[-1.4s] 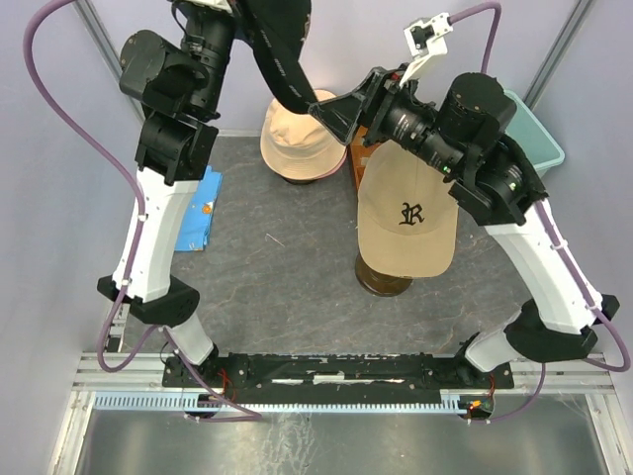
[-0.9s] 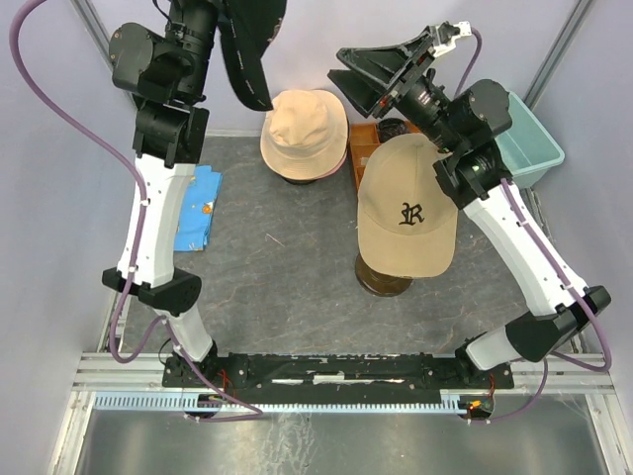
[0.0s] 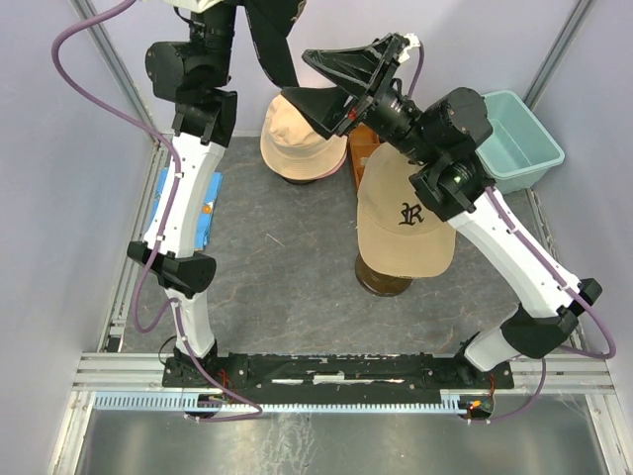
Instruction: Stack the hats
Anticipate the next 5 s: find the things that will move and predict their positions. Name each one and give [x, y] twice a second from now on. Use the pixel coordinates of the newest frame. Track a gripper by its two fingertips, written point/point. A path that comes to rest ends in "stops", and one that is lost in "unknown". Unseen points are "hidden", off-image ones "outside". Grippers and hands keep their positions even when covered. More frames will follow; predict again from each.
black baseball cap: [273, 24] [255, 26] [237, 28] [220, 31] [210, 33] [225, 29] [257, 25] [316, 21] [393, 20] [414, 17] [417, 15]
robot's left gripper: outside outside outside outside outside outside outside [191, 39]/[232, 42] [285, 133]/[307, 145] [321, 230]/[337, 251] [341, 241]/[360, 261]
robot's right gripper: [302, 54]/[284, 87] [254, 98]/[245, 128] [249, 89]/[243, 118] [251, 83]/[246, 108] [275, 74]/[272, 88] [288, 60]/[284, 74] [304, 45]/[304, 45] [406, 28]/[406, 28] [461, 29]/[461, 29] [476, 29]/[476, 29] [477, 25]/[477, 25]

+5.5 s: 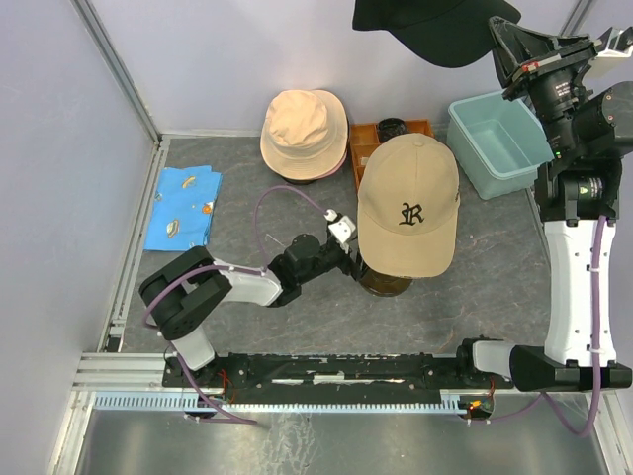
black baseball cap: [431, 12] [428, 13] [423, 16] [419, 20] [418, 23] [416, 26] [414, 32] [414, 34] [413, 34] [410, 37] [399, 42]
tan baseball cap: [408, 206] [409, 206] [413, 208] [416, 207] [405, 203] [375, 188] [348, 167] [335, 160] [331, 166] [330, 171] [329, 175]
mannequin head on wooden stand: [398, 224] [399, 224] [402, 225] [404, 225] [392, 221] [360, 211] [332, 197] [321, 192] [319, 198] [318, 202] [318, 207]
robot's left gripper: [362, 234]/[380, 256] [374, 246]/[390, 269] [384, 241]/[399, 264] [394, 246]/[401, 257] [389, 244]/[396, 253] [349, 236]/[360, 242] [321, 224]/[333, 225] [318, 224]/[331, 223] [313, 233]/[326, 232] [312, 235]/[339, 233] [299, 245]/[328, 244]
robot's right gripper: [494, 21]/[494, 21] [487, 26]/[487, 26] [485, 29]/[485, 29] [479, 38]/[479, 38] [480, 39]/[480, 39] [477, 43]/[477, 43] [473, 52]/[473, 52] [474, 52]/[474, 52] [475, 51]/[475, 51] [473, 52]/[473, 52] [459, 59]/[459, 59]

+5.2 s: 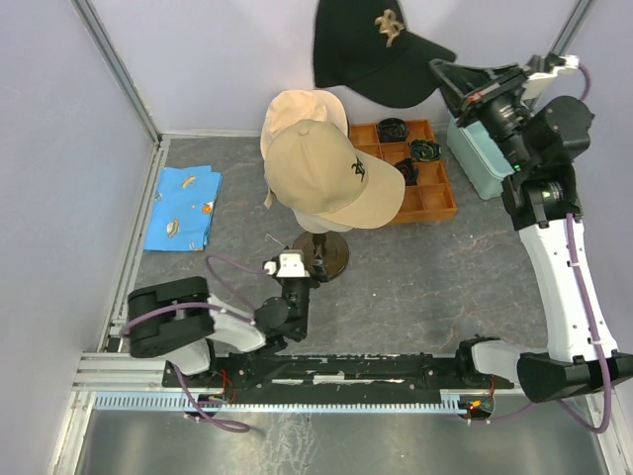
black baseball cap: [375, 48] [313, 82] [295, 126] [315, 148] [322, 159] [324, 165] [325, 170] stops
robot's left gripper: [290, 246]/[319, 245] [243, 244]/[269, 238] [243, 247]/[271, 243] [247, 246]/[275, 243] [247, 246]/[275, 244] [247, 244]/[276, 243] [247, 243]/[277, 242] [246, 241]/[277, 240] [247, 239]/[278, 239] [246, 237]/[278, 236] [234, 231]/[268, 227]
robot's right gripper: [433, 64]/[433, 64] [368, 81]/[368, 81] [349, 125]/[349, 125] [378, 157]/[378, 157] [380, 171]/[380, 171] [384, 185]/[384, 185] [384, 188]/[384, 188] [384, 196]/[384, 196] [385, 196]/[386, 197] [388, 197]/[397, 209] [397, 185]/[419, 204]

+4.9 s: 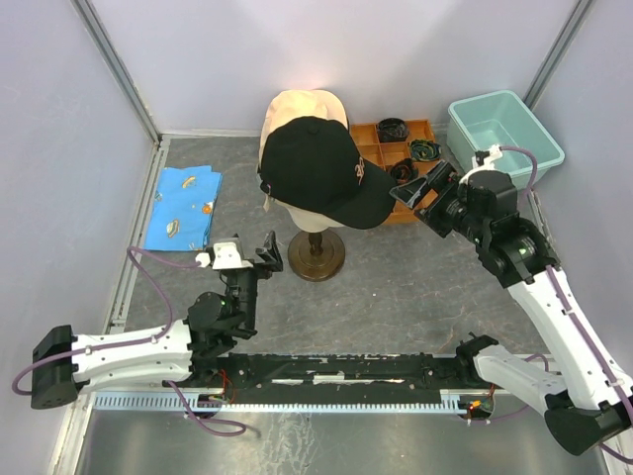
robot's left gripper: [239, 233]/[272, 230] [210, 209]/[246, 199] [216, 172]/[254, 169] [218, 146]/[250, 144] [239, 163]/[264, 162] [241, 160]/[266, 158] [243, 160]/[265, 158] [249, 157]/[268, 155] [247, 155]/[270, 151] [236, 130]/[266, 126] [214, 171]/[245, 164]
robot's right gripper: [394, 191]/[415, 209] [410, 169]/[434, 189] [413, 162]/[433, 183] [405, 163]/[424, 184] [404, 161]/[422, 183] [404, 160]/[421, 183] [403, 160]/[420, 183] [402, 159]/[417, 181] [402, 158]/[417, 180] [401, 154]/[418, 176] [427, 142]/[455, 159]

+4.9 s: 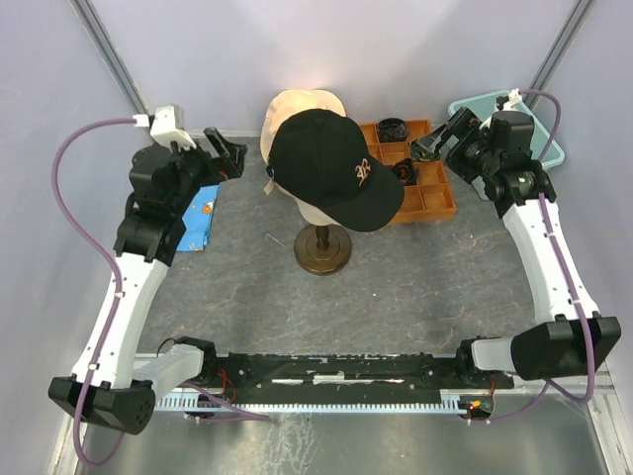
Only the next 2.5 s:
robot's left gripper: [210, 153]/[243, 146] [206, 211]/[236, 201] [184, 250]/[212, 238] [202, 238]/[231, 235] [203, 226]/[233, 224] [204, 227]/[233, 225]
robot's right gripper: [421, 141]/[445, 160] [442, 161]/[476, 173] [433, 177]/[465, 188] [430, 184]/[461, 194] [440, 218]/[474, 219] [435, 236]/[466, 237]

